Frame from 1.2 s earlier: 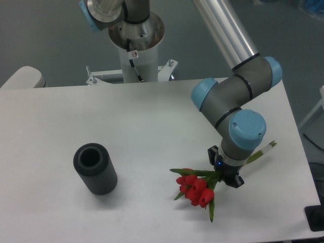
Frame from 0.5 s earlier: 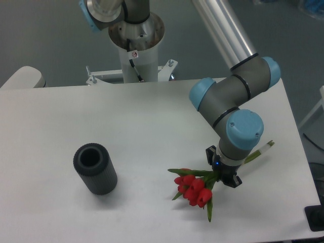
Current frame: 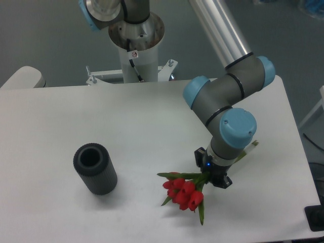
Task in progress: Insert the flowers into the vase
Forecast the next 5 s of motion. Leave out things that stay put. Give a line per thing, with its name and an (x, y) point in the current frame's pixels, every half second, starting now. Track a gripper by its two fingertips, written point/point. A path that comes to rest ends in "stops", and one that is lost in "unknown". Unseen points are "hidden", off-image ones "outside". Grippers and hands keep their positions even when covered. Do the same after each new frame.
red tulip bouquet: (200, 182) (171, 204) (148, 211) (131, 197) (113, 177) (91, 156) (70, 136) (64, 131) (66, 133) (75, 139) (85, 143)
gripper: (206, 179)/(204, 177) (178, 201)/(176, 199) (154, 209)/(154, 209) (134, 208)/(133, 207) (109, 183)/(108, 182) (81, 154)/(79, 152) (65, 148)/(63, 145) (63, 146)/(61, 143) (66, 148)/(64, 145) (74, 157)/(72, 151) (87, 160)/(81, 147)

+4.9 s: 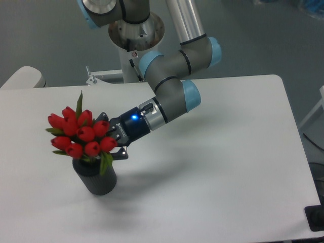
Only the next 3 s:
red tulip bouquet: (85, 142) (88, 146) (92, 148) stops
gripper: (84, 159)/(79, 147) (100, 167)/(87, 141) (121, 168)/(104, 141) (145, 167)/(125, 141) (178, 174)/(154, 150) (203, 184)/(179, 163) (224, 184)/(199, 166)

